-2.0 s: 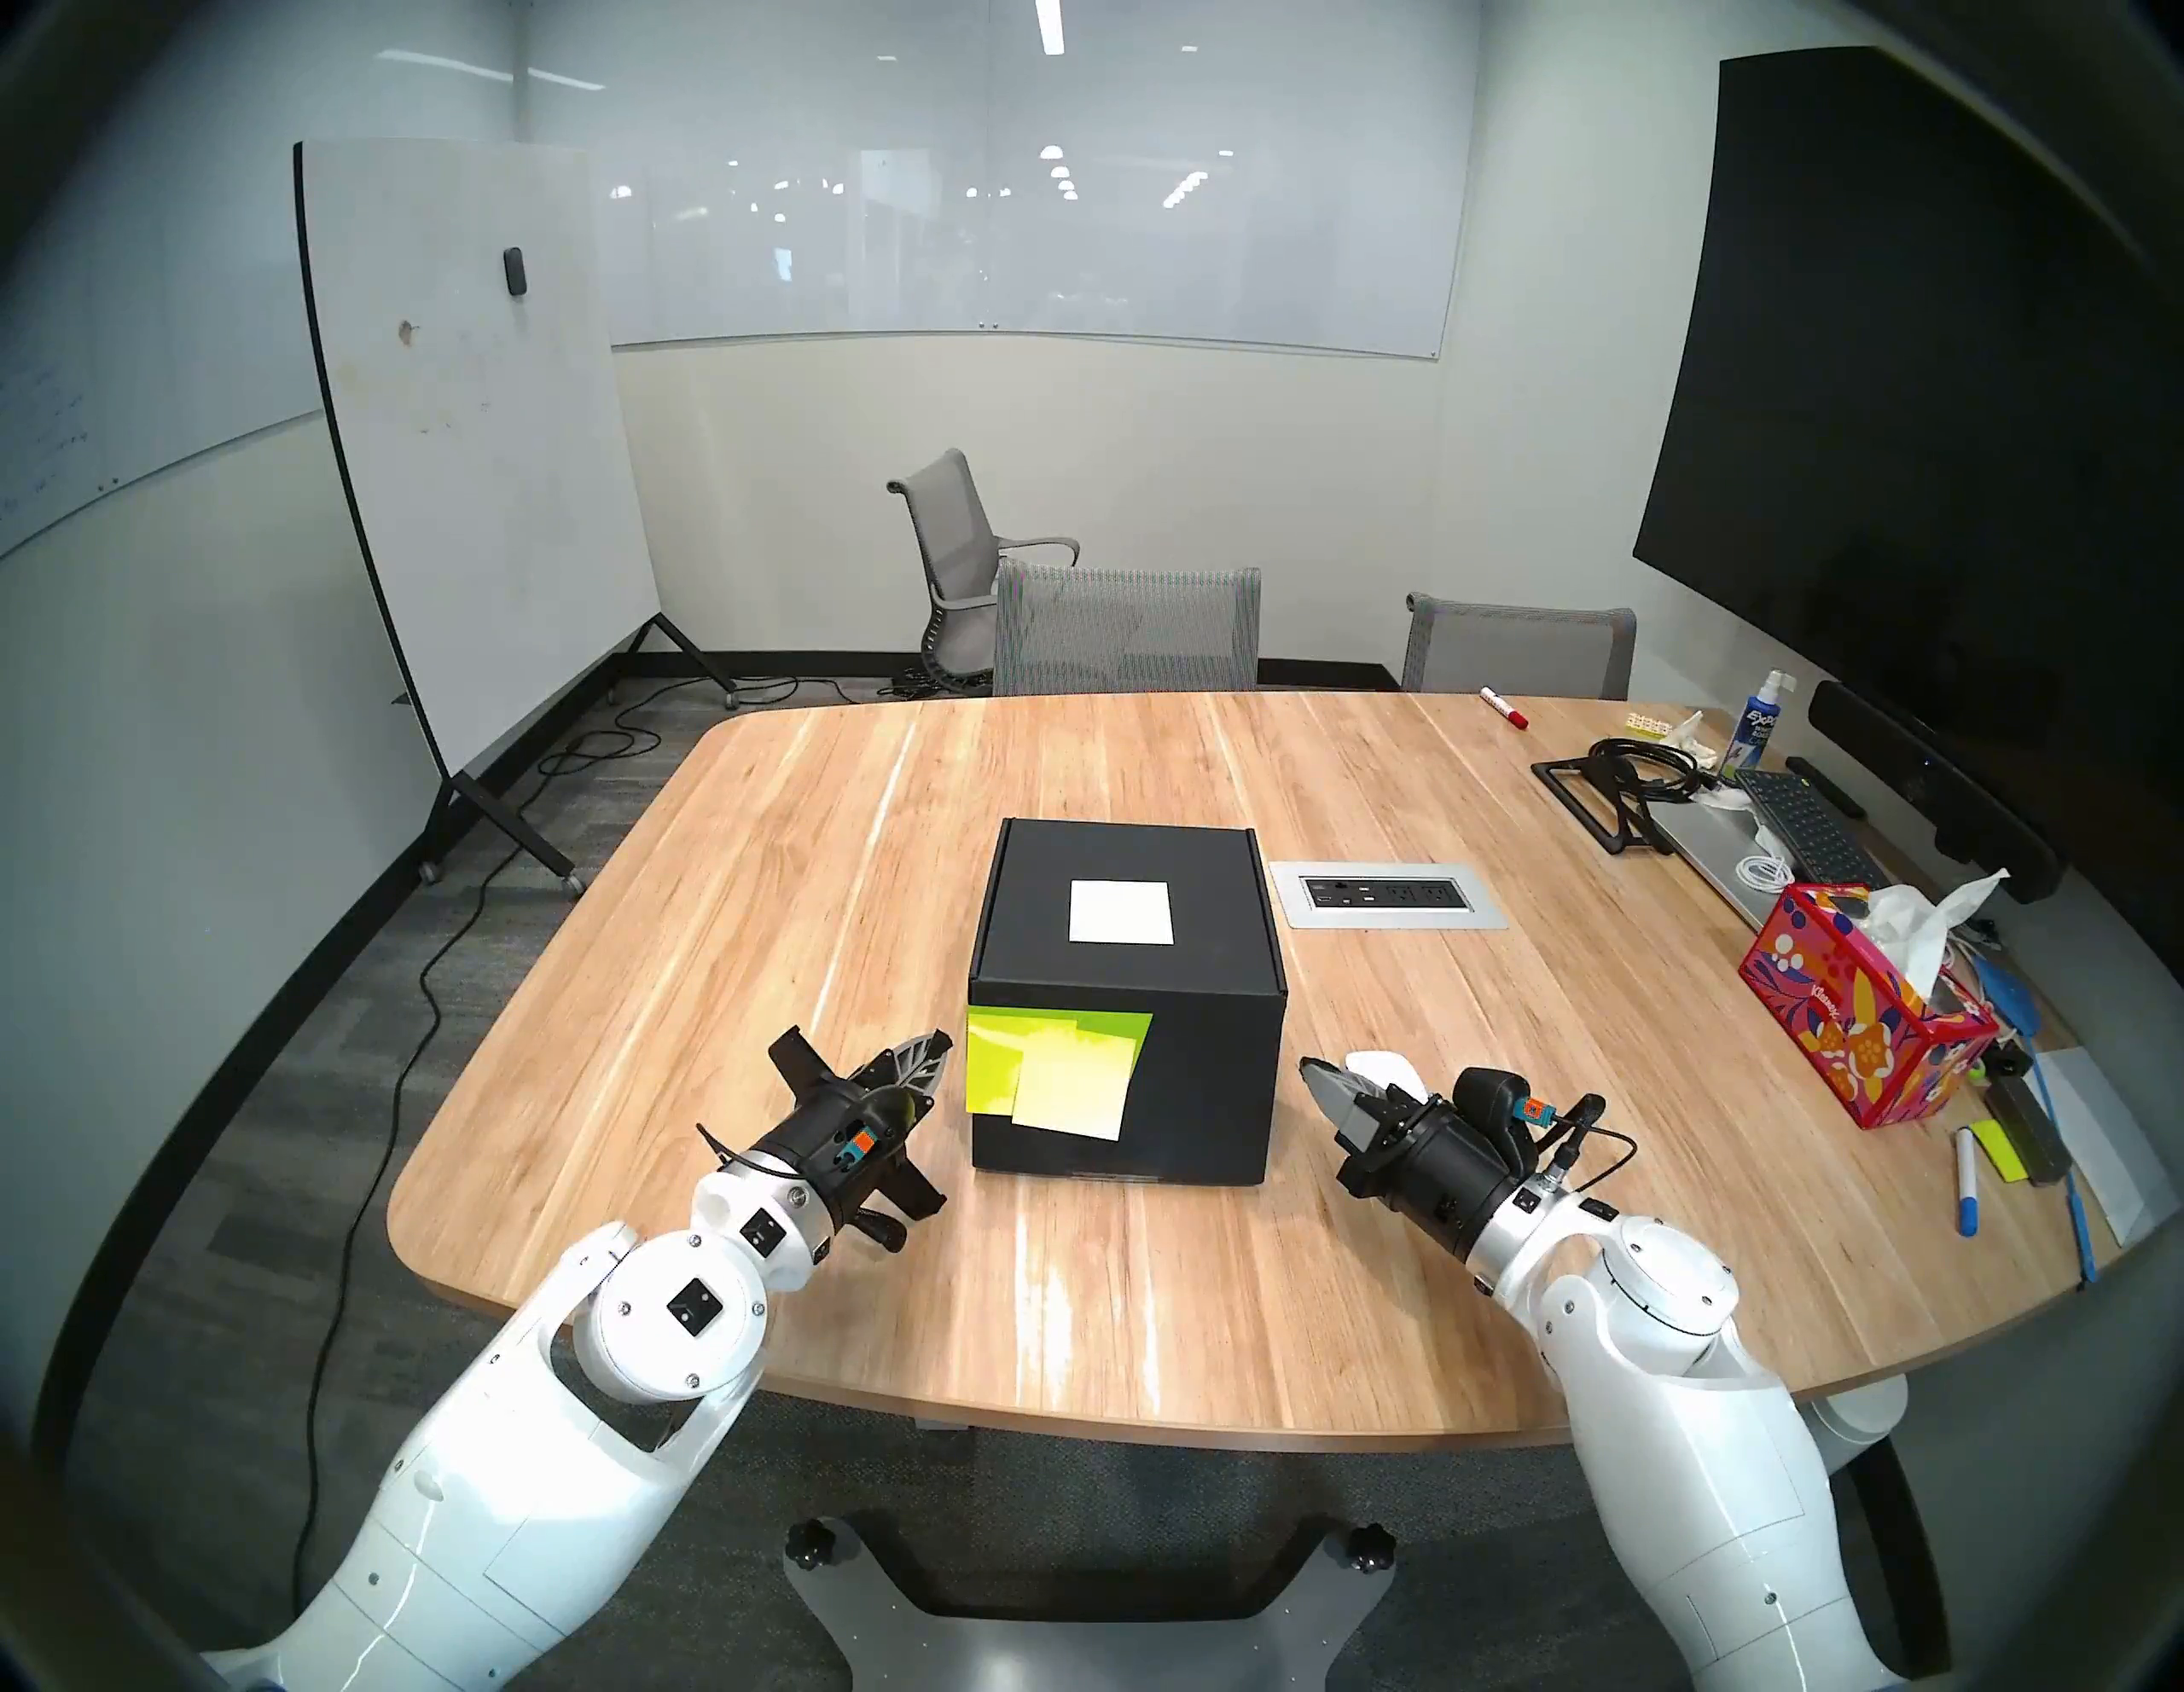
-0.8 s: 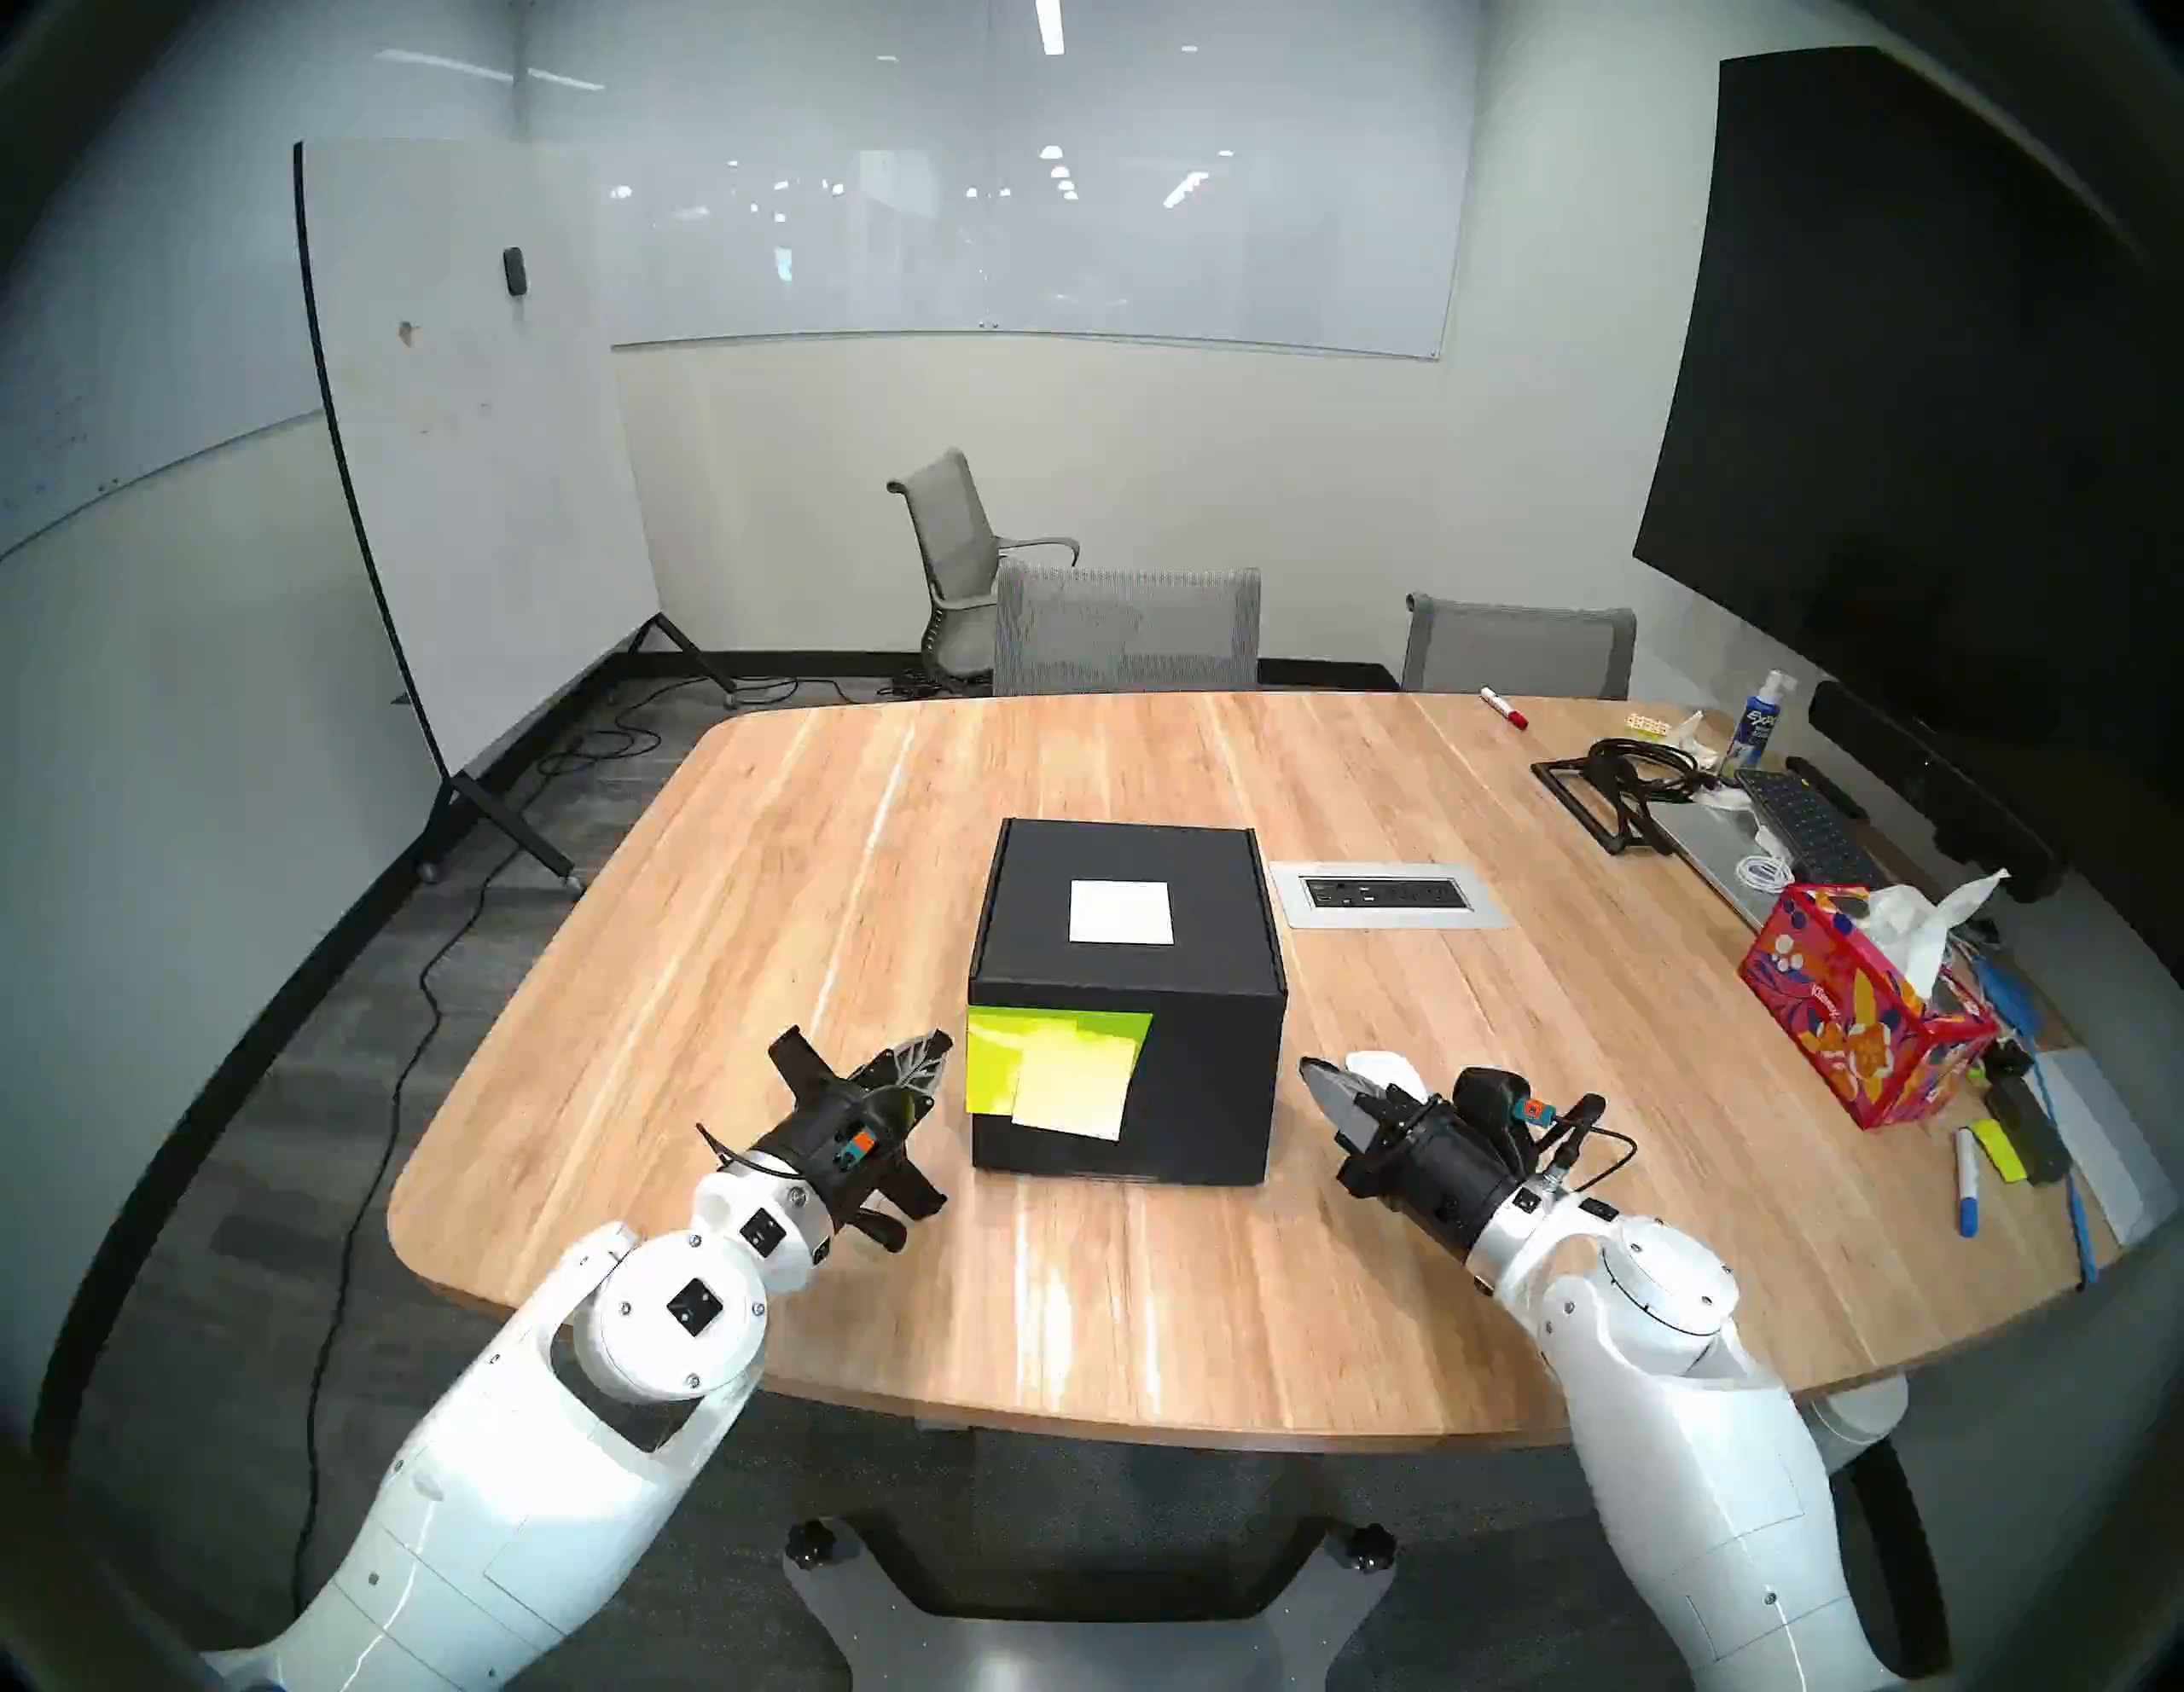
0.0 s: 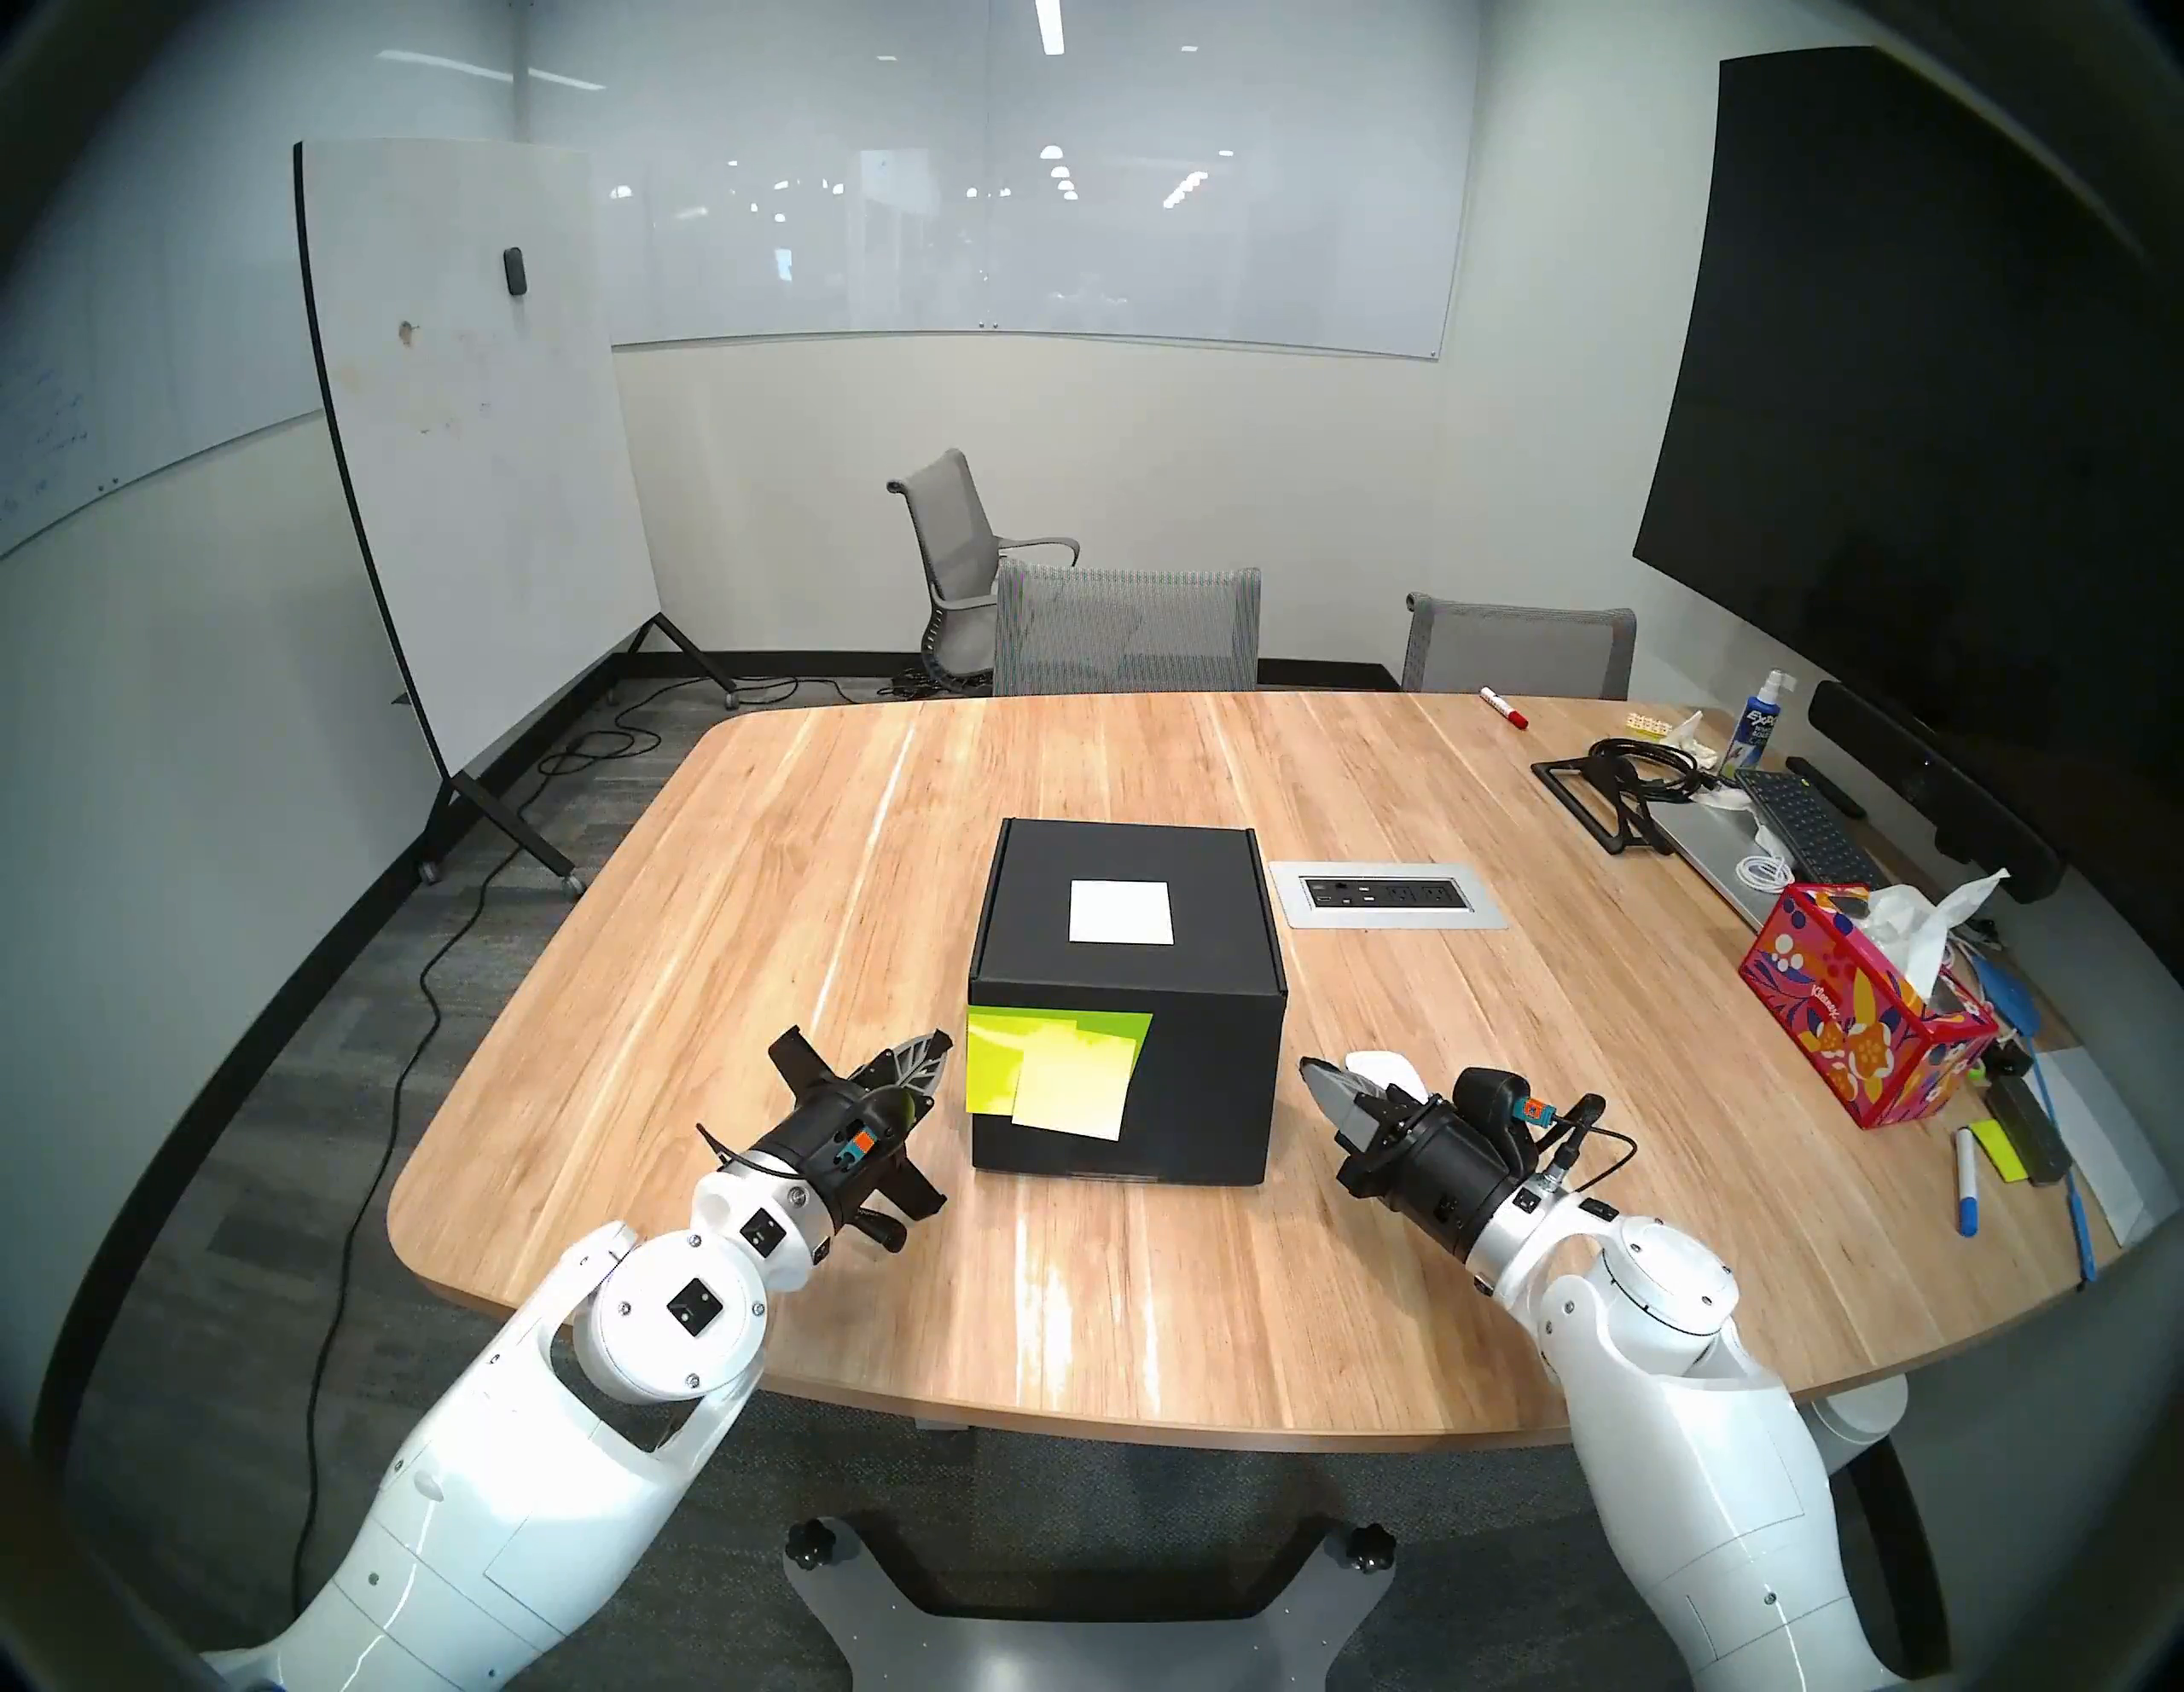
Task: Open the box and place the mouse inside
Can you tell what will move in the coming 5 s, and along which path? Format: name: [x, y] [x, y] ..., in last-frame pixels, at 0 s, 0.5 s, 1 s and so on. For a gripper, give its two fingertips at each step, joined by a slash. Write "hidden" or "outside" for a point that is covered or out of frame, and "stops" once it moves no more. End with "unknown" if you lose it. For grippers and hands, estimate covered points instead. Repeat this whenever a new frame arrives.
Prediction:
robot's right gripper: [1301, 1064]/[1298, 1065] [1301, 1064]/[1298, 1065] [1301, 1064]/[1298, 1065] [1301, 1064]/[1298, 1065] [1326, 1064]/[1266, 1079] [1324, 1062]/[1264, 1080] [1281, 1092]/[1279, 1092] [1290, 1095]/[1288, 1096] [1294, 1109]/[1292, 1110] [1293, 1136]/[1290, 1137] [1308, 1137]/[1306, 1138]

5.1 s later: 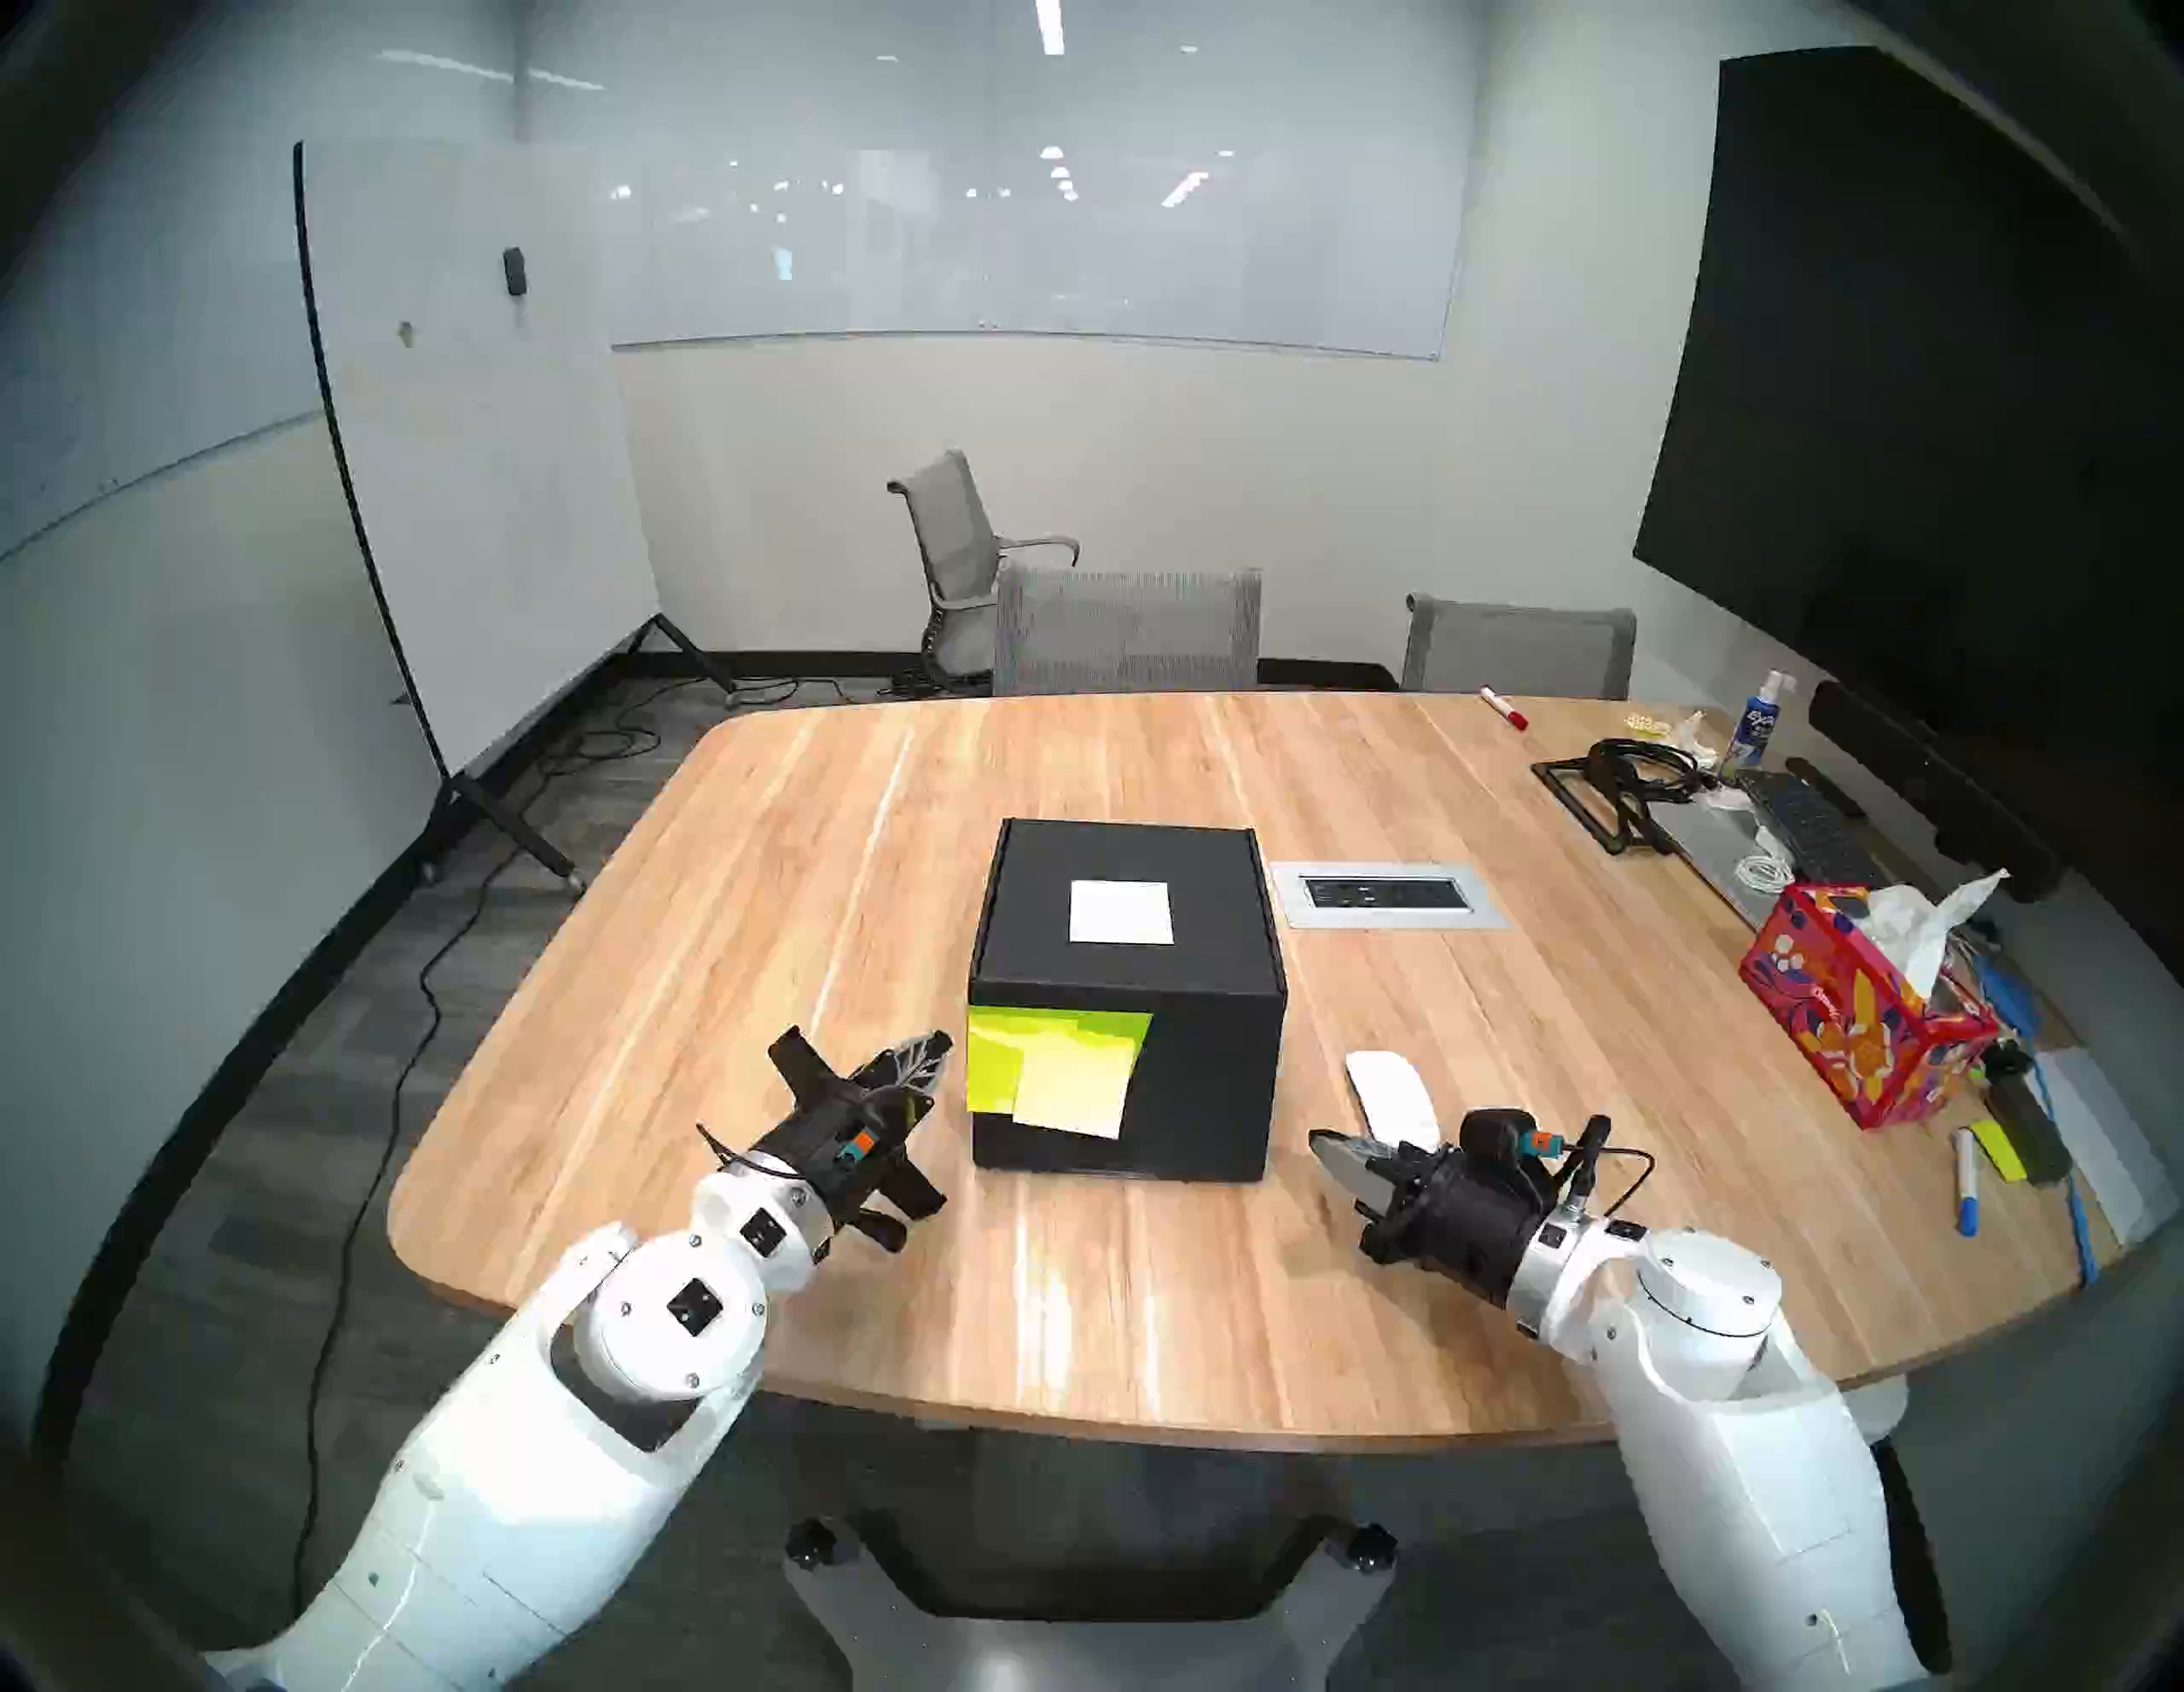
robot's right gripper: [1310, 1136]/[1308, 1137] [1313, 1134]/[1311, 1135] [1292, 1117]/[1289, 1118] [1283, 1112]/[1281, 1114] [1278, 1104]/[1276, 1105] [1276, 1097]/[1274, 1098] [1274, 1088]/[1272, 1089] [1295, 1079]/[1247, 1105] [1290, 1080]/[1244, 1105] [1263, 1084]/[1261, 1085] [1262, 1082]/[1260, 1083]

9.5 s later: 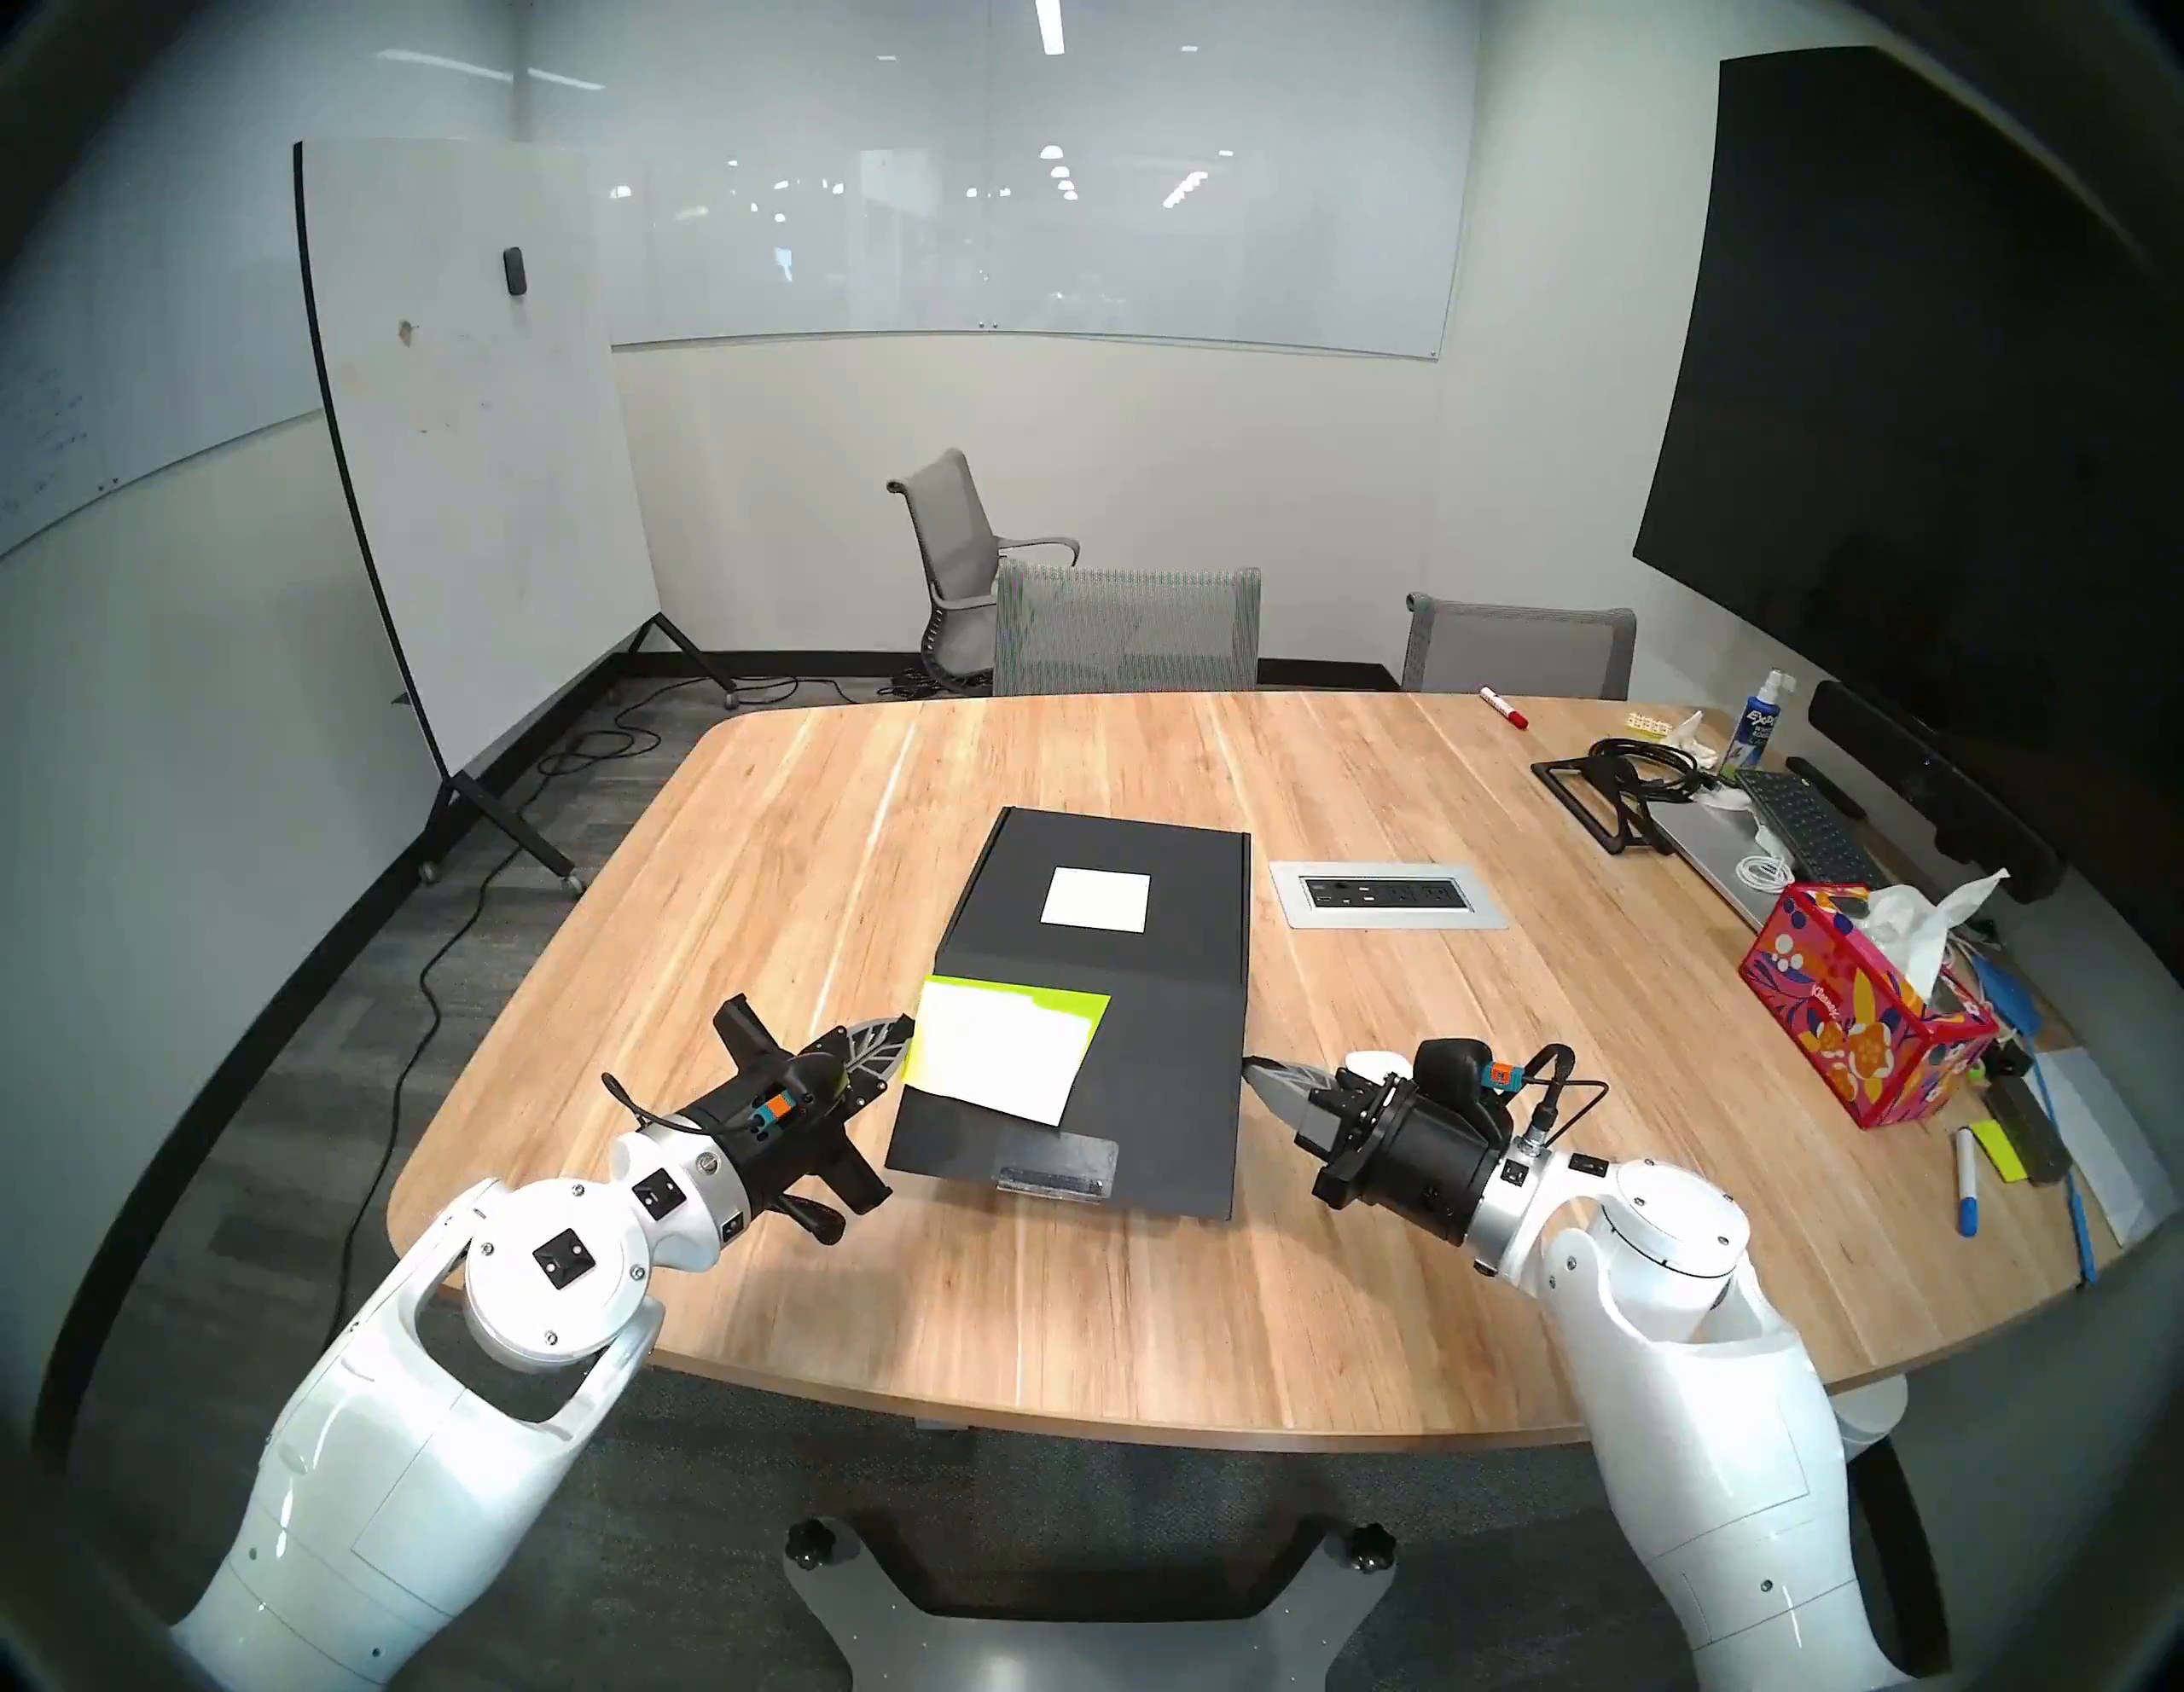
robot's left gripper: [914, 1020]/[917, 1023] [914, 1020]/[917, 1023] [906, 1024]/[909, 1027] [916, 1010]/[919, 1013] [919, 1020]/[921, 1024] [920, 1044]/[922, 1047] [917, 1055]/[918, 1058] [924, 1081]/[926, 1085] [928, 1094]/[929, 1098] [931, 1086]/[932, 1090] [937, 1078]/[939, 1081]

